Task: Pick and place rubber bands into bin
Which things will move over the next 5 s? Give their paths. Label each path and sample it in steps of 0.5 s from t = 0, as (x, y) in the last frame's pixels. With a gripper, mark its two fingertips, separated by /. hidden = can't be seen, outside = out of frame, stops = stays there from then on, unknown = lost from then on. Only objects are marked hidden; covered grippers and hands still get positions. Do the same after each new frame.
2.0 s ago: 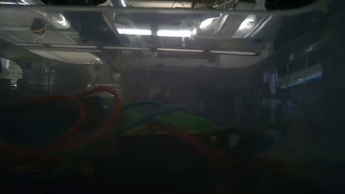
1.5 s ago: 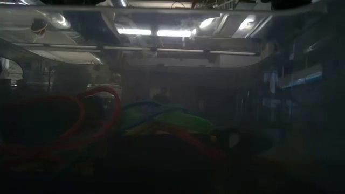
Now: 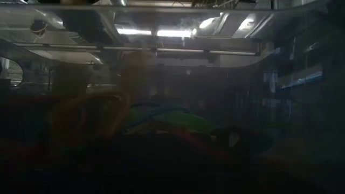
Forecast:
yellow rubber band: (89, 97) (118, 102) (122, 116) (127, 129) (132, 142) stops
robot's right gripper: outside (134, 69)/(141, 74) (142, 66)/(167, 82) (172, 23)/(186, 37) (202, 34)/(202, 34) (220, 39)/(220, 39) (254, 52)/(254, 52) (284, 91)/(284, 91) (276, 103)/(277, 103) (258, 103)/(260, 103) (252, 104)/(258, 104)

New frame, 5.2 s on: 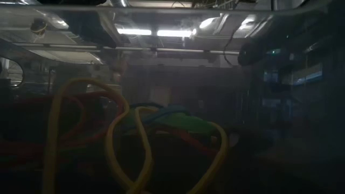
robot's right gripper: (260, 113)/(267, 113) (261, 122)/(270, 121) (251, 127)/(260, 126) (255, 132)/(256, 132) (249, 113)/(250, 113) (244, 124)/(249, 123) (244, 130)/(254, 129) (246, 129)/(246, 129) (252, 97)/(252, 97) (259, 71)/(259, 71) (246, 38)/(246, 38)

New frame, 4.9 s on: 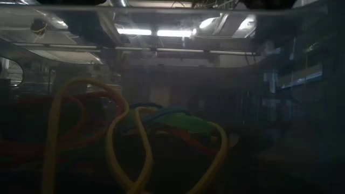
dark teal rubber band: hidden hidden (172, 40) (181, 86) (189, 119) (191, 128) stops
robot's left gripper: (116, 47)/(116, 47) (100, 51)/(100, 51) (93, 47)/(93, 47) (92, 46)/(92, 46) (90, 46)/(90, 46) (91, 45)/(91, 45) (93, 46)/(93, 46) (100, 47)/(100, 47) (106, 65)/(106, 65) (99, 91)/(100, 90) (97, 94)/(100, 92)
robot's right gripper: (253, 49)/(253, 49) outside outside (185, 55)/(185, 55) (177, 88)/(190, 93) (164, 46)/(183, 60) (199, 56)/(199, 57) (250, 90)/(250, 91) (299, 111)/(299, 111) (290, 99)/(289, 99) (263, 79)/(263, 79)

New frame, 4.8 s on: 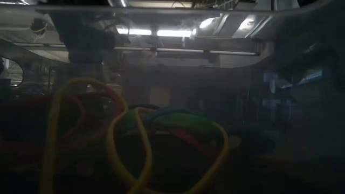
blue rubber band: hidden hidden hidden hidden hidden hidden hidden (110, 82) (93, 133) stops
robot's left gripper: (103, 89)/(105, 88) (79, 106)/(84, 105) (45, 128)/(48, 129) (54, 128)/(54, 129) (92, 63)/(92, 63) (138, 10)/(138, 10) outside (144, 57)/(144, 56) (135, 64)/(139, 52) outside (187, 22)/(187, 22)
robot's right gripper: (270, 78)/(270, 78) (258, 81)/(258, 81) (258, 81)/(258, 81) (258, 81)/(258, 81) (267, 75)/(267, 75) (278, 72)/(277, 72) (278, 72)/(277, 73) (278, 73)/(278, 73) (278, 73)/(278, 73) (278, 72)/(277, 72) (271, 67)/(271, 68)

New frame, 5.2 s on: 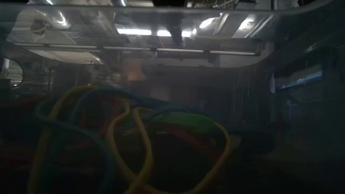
black rubber band: hidden hidden hidden hidden hidden hidden hidden hidden hidden (249, 35) (238, 27)
robot's left gripper: (180, 43)/(180, 43) (142, 64)/(142, 64) (114, 68)/(114, 68) (113, 64)/(113, 64) stops
robot's right gripper: (266, 61)/(265, 62) (254, 64)/(254, 65) (228, 49)/(228, 49) (236, 82)/(237, 82) (259, 99)/(264, 97) (265, 112)/(269, 110) (273, 121)/(274, 119) (279, 128)/(279, 126) (278, 123)/(278, 123) (271, 93)/(271, 93) (245, 61)/(245, 61)

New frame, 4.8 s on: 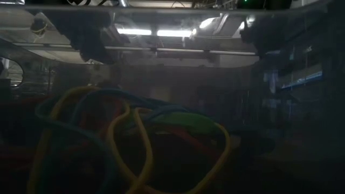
black rubber band: (251, 35) (220, 16) (182, 6) hidden (170, 78) (171, 88) (172, 101) (172, 104) stops
robot's left gripper: (114, 64)/(114, 64) (113, 64)/(113, 64) (104, 69)/(104, 69) (98, 67)/(98, 67) (98, 66)/(98, 66) (98, 66)/(98, 66) (98, 66)/(98, 66) (98, 66)/(98, 66) (98, 66)/(98, 66) (103, 62)/(103, 62) (105, 63)/(105, 63)
robot's right gripper: (262, 73)/(262, 73) (211, 27)/(211, 27) (159, 9)/(159, 9) (166, 12)/(166, 12) (187, 89)/(187, 89) (169, 88)/(180, 97) (180, 85)/(197, 98) (195, 38)/(202, 45) (231, 40)/(231, 40) (265, 71)/(265, 71) outside

